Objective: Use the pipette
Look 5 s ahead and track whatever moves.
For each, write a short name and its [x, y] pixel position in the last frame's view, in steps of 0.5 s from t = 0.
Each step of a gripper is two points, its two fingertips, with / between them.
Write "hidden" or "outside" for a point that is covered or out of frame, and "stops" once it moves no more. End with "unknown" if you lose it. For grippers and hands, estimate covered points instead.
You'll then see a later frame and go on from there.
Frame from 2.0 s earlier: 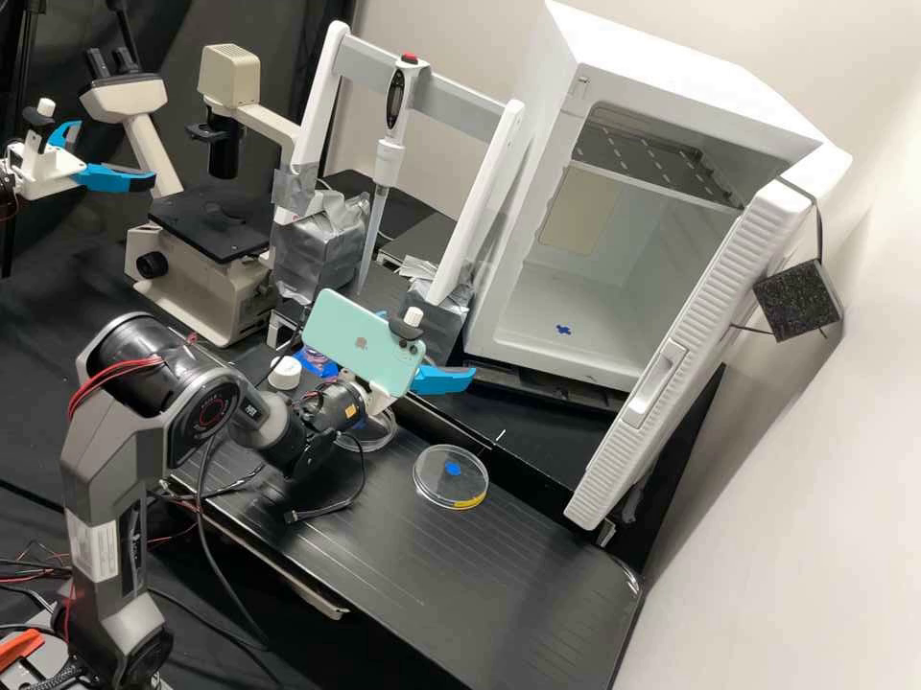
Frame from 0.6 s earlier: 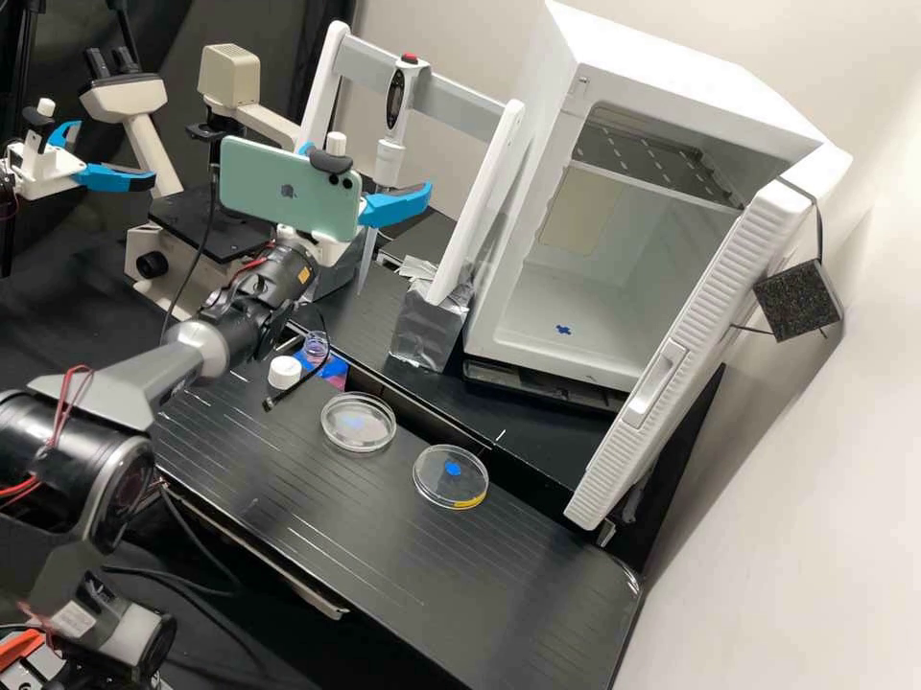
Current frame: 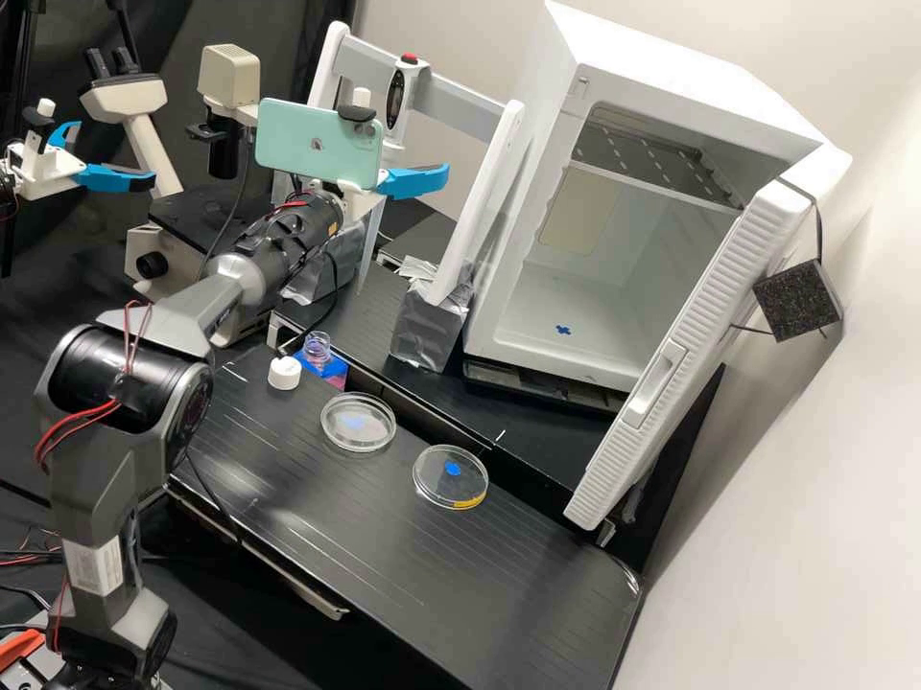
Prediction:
white pipette with red button: [387, 167] [387, 167] [387, 167] [388, 167] [390, 168] [391, 168] [388, 167] [394, 155] [400, 156] [390, 173] [374, 190]
robot's right gripper: [409, 158]/[388, 152] [427, 159]/[406, 153] [423, 157]/[403, 151] [418, 154]/[398, 147] [413, 157]/[392, 151] [412, 157]/[391, 151] [409, 157]/[388, 150] [413, 147]/[393, 138] [421, 148]/[400, 137] [423, 160]/[401, 147] [390, 190]/[368, 177]

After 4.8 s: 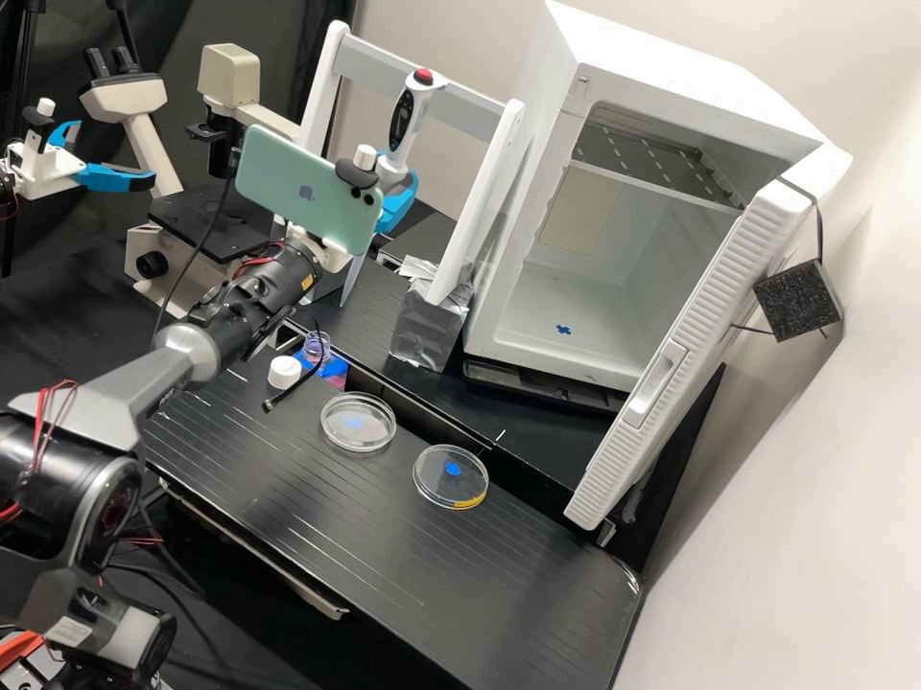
white pipette with red button: [386, 184] [355, 198] [350, 217] [344, 236] [342, 247] [344, 246] [346, 245] [358, 249] [386, 262] [415, 275] [410, 281]
robot's right gripper: [408, 179]/[386, 165] [377, 191]/[355, 178] [372, 205]/[351, 194] [369, 227]/[348, 217] [361, 249]/[341, 238] [351, 268]/[332, 258] [355, 254]/[335, 243] [380, 220]/[359, 207] [380, 211]/[358, 199] [436, 268]/[413, 253] [439, 275]/[415, 259]

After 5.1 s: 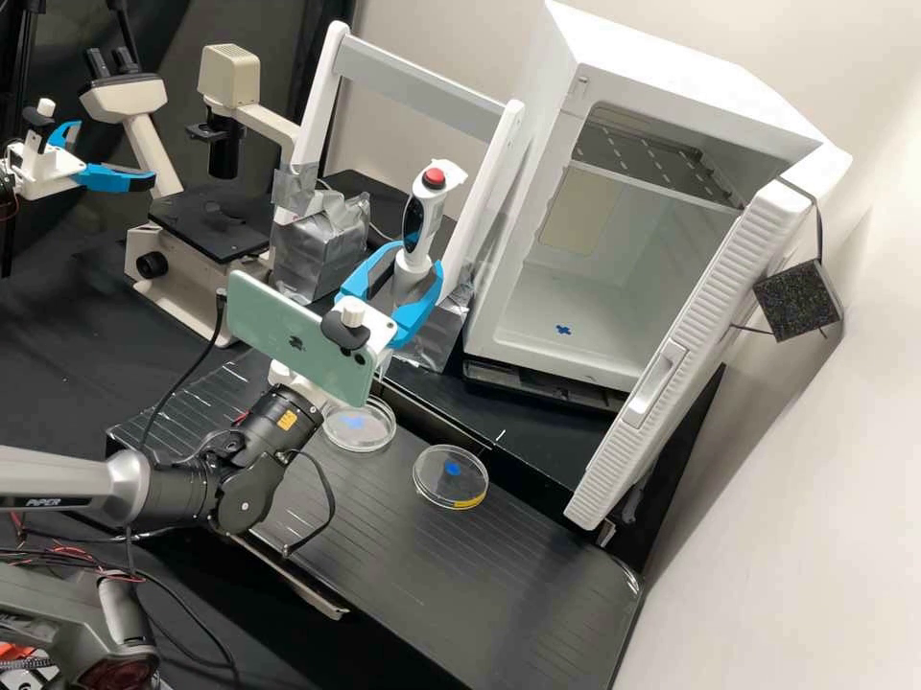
white pipette with red button: [407, 282] [404, 289] [394, 280] [386, 220] [377, 161] [388, 139] [387, 134] [376, 140] [376, 153] [379, 163] [380, 167]
robot's right gripper: [435, 274]/[411, 259] [431, 282]/[407, 267] [419, 266]/[394, 252] [353, 162]/[326, 155] [377, 119]/[352, 114] [419, 136]/[397, 129] [418, 116]/[396, 108] [400, 123]/[378, 115] [400, 139]/[379, 131] [403, 149]/[382, 141] [441, 170]/[340, 132]

